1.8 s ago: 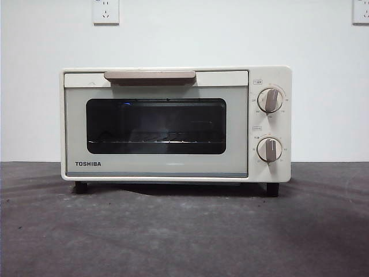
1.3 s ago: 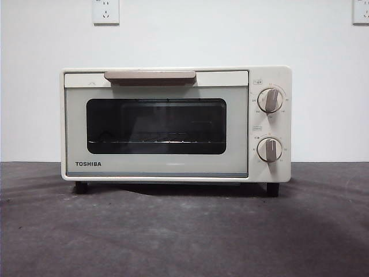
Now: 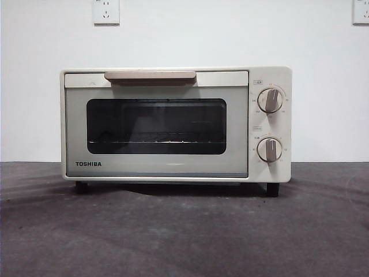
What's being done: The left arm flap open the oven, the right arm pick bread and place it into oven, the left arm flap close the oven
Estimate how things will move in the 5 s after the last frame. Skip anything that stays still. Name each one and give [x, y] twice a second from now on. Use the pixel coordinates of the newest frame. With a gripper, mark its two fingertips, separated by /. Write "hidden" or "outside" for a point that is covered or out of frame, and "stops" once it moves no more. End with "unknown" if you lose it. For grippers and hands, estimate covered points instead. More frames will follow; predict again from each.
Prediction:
oven door with glass window: [157, 125] [157, 125] [157, 125] [157, 125] [157, 125] [157, 125] [157, 125] [156, 124] [155, 124] [153, 124] [149, 133]
left gripper: outside outside outside outside outside [127, 31]/[124, 37] [135, 51]/[132, 57] [141, 68]/[139, 72] [142, 70]/[138, 74] [141, 74]/[136, 79] [137, 97]/[132, 103]

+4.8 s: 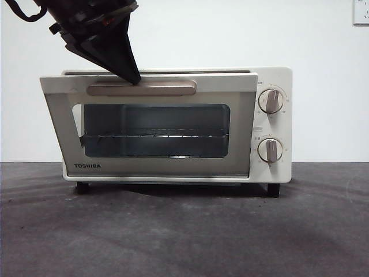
oven door with glass window: [152, 125] [145, 145] [144, 174] [145, 189] stops
golden bread: hidden hidden hidden hidden [275, 48] [179, 90] [171, 114] [179, 117] [192, 124] [192, 126] [192, 127]
left gripper: [141, 79]/[136, 85] [131, 128]/[125, 134] [120, 148]/[114, 154] [116, 136]/[110, 142] outside outside outside outside outside outside outside
right gripper: outside outside outside outside [255, 30]/[277, 44] [179, 66]/[192, 86] [174, 99]/[185, 113] [181, 104]/[191, 115] [172, 109]/[203, 129] [166, 106]/[204, 132] [165, 96]/[206, 126]

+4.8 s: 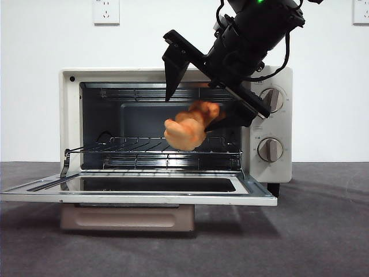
oven door with glass window: [145, 189] [145, 189] [145, 189] [145, 189] [145, 189] [145, 189] [145, 189] [145, 189] [145, 188] [145, 177] [149, 151]
golden bread: [192, 126] [192, 130] [192, 133] [192, 133] [192, 133] [192, 133] [192, 133] [192, 133] [192, 133] [194, 130] [194, 125]
left gripper: outside outside outside outside [34, 74]/[29, 80] [37, 111]/[33, 117] outside outside outside [12, 203]/[8, 208] [36, 173]/[33, 178]
right gripper: [166, 102]/[204, 131] [164, 86]/[210, 117] [182, 57]/[228, 86] [238, 9]/[268, 27] outside outside outside outside outside outside outside

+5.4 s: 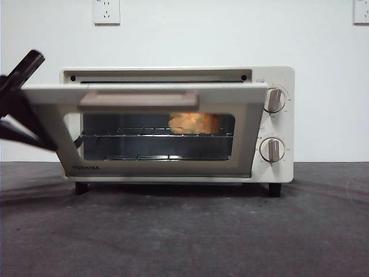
oven door with glass window: [152, 129] [158, 125] stops
left gripper: [58, 147]/[56, 151] [84, 109]/[82, 112] [83, 57]/[81, 60] outside outside outside outside outside outside outside outside

